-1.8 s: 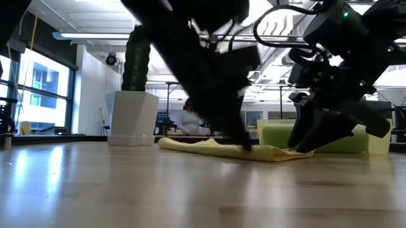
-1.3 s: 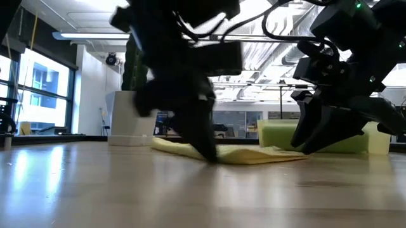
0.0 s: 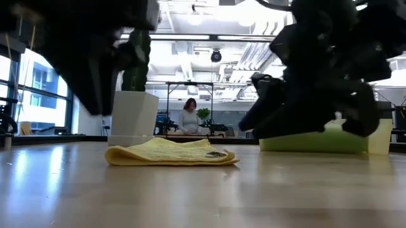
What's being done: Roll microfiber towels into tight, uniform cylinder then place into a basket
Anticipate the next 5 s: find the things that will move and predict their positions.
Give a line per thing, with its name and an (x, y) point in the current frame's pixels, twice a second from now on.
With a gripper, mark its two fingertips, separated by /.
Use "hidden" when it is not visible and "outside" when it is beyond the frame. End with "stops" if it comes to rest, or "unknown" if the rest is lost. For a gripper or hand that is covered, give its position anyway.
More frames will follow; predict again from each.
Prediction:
yellow microfiber towel: (171, 153) (171, 153) (171, 153) (173, 153) (179, 153) (182, 153) (183, 153) (183, 154) (183, 154) (188, 154) (186, 151)
robot's left gripper: (113, 101)/(104, 100) (76, 111)/(67, 112) (111, 77)/(105, 73) (121, 121)/(106, 124) (134, 145)/(117, 153) (143, 132)/(126, 142) (139, 151)/(124, 156) (133, 155)/(129, 156) (134, 154)/(130, 155) (132, 140)/(129, 141) (139, 117)/(137, 116)
robot's right gripper: (254, 133)/(242, 126) (227, 148)/(218, 141) (237, 134)/(227, 129) (240, 141)/(229, 135) (244, 148)/(231, 141) (249, 154)/(236, 147) (249, 154)/(235, 146) (254, 160)/(237, 149) (249, 177)/(240, 170) (252, 163)/(252, 162) (239, 147)/(239, 147)

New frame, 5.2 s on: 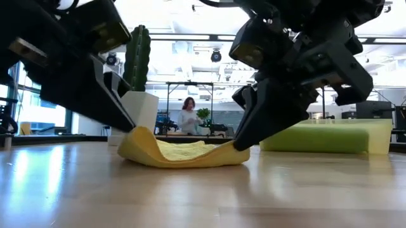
yellow microfiber towel: (183, 151) (178, 140) (185, 142) (190, 144) (192, 148) (193, 150) (193, 150) (191, 152) stops
robot's left gripper: (137, 118)/(135, 117) (140, 61)/(138, 58) (143, 75)/(141, 72) (174, 72)/(172, 70) (180, 130)/(180, 130) (182, 119)/(181, 118) (169, 143)/(170, 144) (164, 146)/(164, 147) (166, 146)/(166, 147) (166, 144)/(166, 145) (183, 109)/(183, 107)
robot's right gripper: (237, 145)/(237, 145) (220, 119)/(220, 119) (230, 133)/(230, 133) (234, 137)/(234, 137) (237, 139)/(237, 139) (236, 139)/(236, 139) (236, 139)/(236, 139) (253, 125)/(246, 123) (241, 139)/(229, 135) (230, 164)/(221, 157) (229, 165)/(229, 164)

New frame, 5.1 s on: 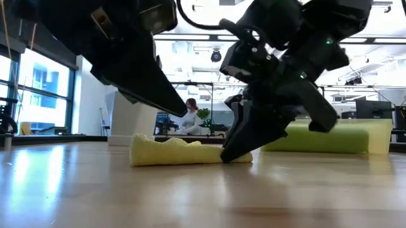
yellow microfiber towel: (190, 152) (199, 147) (197, 144) (197, 146) (198, 149) (197, 148) (197, 146) (196, 146) (194, 146) (193, 147) (191, 148)
robot's left gripper: (189, 100)/(189, 97) (183, 86)/(181, 84) (182, 115)/(181, 118) (184, 116)/(184, 119) (172, 145)/(172, 147) (168, 155)/(169, 157) stops
robot's right gripper: (230, 165)/(230, 165) (238, 151)/(238, 151) (231, 146)/(231, 146) (229, 145)/(229, 145) (225, 141)/(225, 142) (241, 107)/(231, 111) (246, 117)/(231, 111) (245, 135)/(232, 130) (236, 138)/(225, 131) (236, 140)/(219, 130) (240, 155)/(224, 147)

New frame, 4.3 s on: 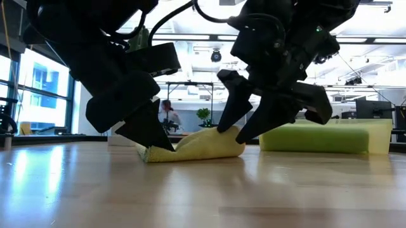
yellow microfiber towel: (193, 146) (191, 148) (189, 149) (190, 149) (205, 145) (214, 145) (215, 148) stops
robot's left gripper: (168, 156)/(169, 157) (170, 155)/(171, 156) (172, 151)/(173, 152) (170, 128)/(171, 129) (197, 91)/(197, 92) (196, 116)/(197, 119) (184, 145)/(185, 147) (197, 109)/(198, 110) (192, 121)/(194, 128) (186, 148)/(190, 155) (188, 148)/(189, 149)
robot's right gripper: (238, 139)/(221, 130) (239, 146)/(222, 138) (239, 164)/(225, 156) (232, 161)/(231, 161) (246, 150)/(246, 150) (247, 149)/(247, 150) (247, 148)/(247, 150) (248, 149)/(248, 152) (249, 150)/(248, 153) (249, 150)/(248, 153) (252, 152)/(252, 155)

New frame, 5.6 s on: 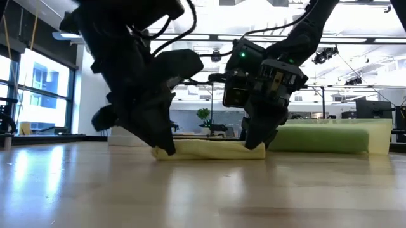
yellow microfiber towel: (209, 149) (210, 149) (212, 148) (211, 148) (209, 149) (210, 150) (211, 151) (221, 151) (231, 149) (234, 148) (225, 146)
robot's left gripper: (169, 147)/(169, 147) (169, 159)/(170, 158) (167, 155)/(168, 155) (171, 154)/(171, 153) (173, 153)/(173, 153) (174, 152)/(174, 152) (183, 136)/(183, 135) (167, 148)/(172, 138) (152, 147)/(150, 141) (133, 95)/(128, 95) (106, 35)/(105, 33)
robot's right gripper: (253, 150)/(252, 153) (255, 142)/(249, 148) (298, 107)/(271, 106) (267, 125)/(250, 118) (270, 137)/(251, 129) (268, 169)/(242, 156) (254, 168)/(249, 165) (273, 165)/(273, 166) (282, 159)/(282, 159) (282, 159)/(282, 159) (266, 153)/(266, 154)

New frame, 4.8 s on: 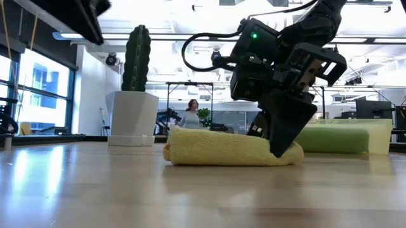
yellow microfiber towel: (232, 148) (216, 145) (210, 143) (211, 145) (217, 148) (220, 148) (232, 146) (239, 147) (236, 147) (234, 147) (232, 149)
robot's left gripper: (106, 35)/(102, 33) (127, 36)/(126, 33) (157, 63)/(150, 61) (180, 112)/(175, 113) (189, 132)/(186, 134) (181, 155)/(181, 152) (192, 159)/(197, 154) (206, 150)/(214, 142) (210, 145)/(217, 139) (225, 127)/(226, 127) (218, 141)/(219, 140)
robot's right gripper: (275, 156)/(274, 157) (254, 148)/(254, 148) (246, 144)/(246, 144) (245, 146)/(245, 146) (244, 145)/(244, 146) (248, 145)/(244, 150) (278, 118)/(261, 119) (297, 128)/(280, 125) (293, 120)/(277, 114) (287, 131)/(274, 124) (285, 156)/(274, 148)

